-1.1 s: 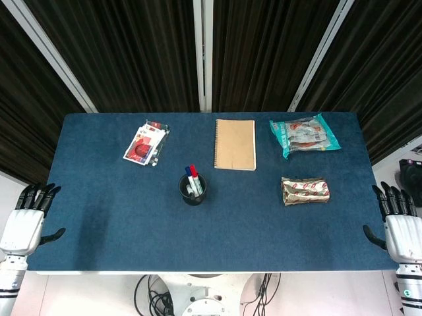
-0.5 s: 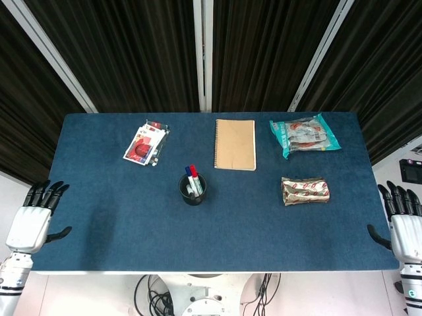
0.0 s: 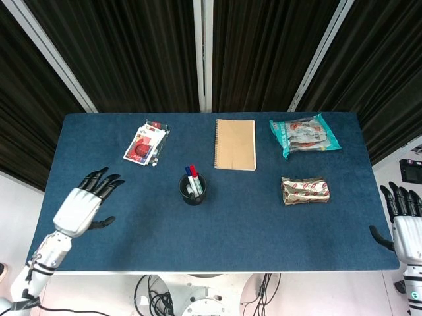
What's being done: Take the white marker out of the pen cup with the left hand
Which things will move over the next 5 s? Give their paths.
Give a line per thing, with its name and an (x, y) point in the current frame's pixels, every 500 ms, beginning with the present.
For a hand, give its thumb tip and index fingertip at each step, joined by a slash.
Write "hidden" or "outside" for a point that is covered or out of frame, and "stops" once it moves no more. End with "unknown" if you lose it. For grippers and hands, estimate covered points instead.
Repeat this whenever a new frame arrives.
white marker with black cap: (191, 193) (191, 193) (191, 193) (191, 193) (191, 193) (191, 193) (190, 191) (173, 184) (152, 183) (154, 196) (155, 197)
left robot hand: (114, 217)/(124, 181) (159, 208)/(169, 180) (179, 204)/(188, 182) (187, 203)/(195, 188) (191, 201)/(196, 192) (191, 200)/(194, 191) (191, 198)/(193, 189) (173, 190)/(176, 181) (146, 188)/(150, 171) (138, 200)/(146, 164) (89, 207)/(90, 171)
right robot hand: (371, 226)/(381, 186) (372, 226)/(382, 186) (373, 227)/(384, 186) (376, 228)/(388, 187) (378, 228)/(390, 187) (378, 229)/(389, 188) (377, 229)/(388, 188) (374, 229)/(385, 188) (371, 229)/(382, 187) (371, 228)/(380, 187) (373, 226)/(384, 186)

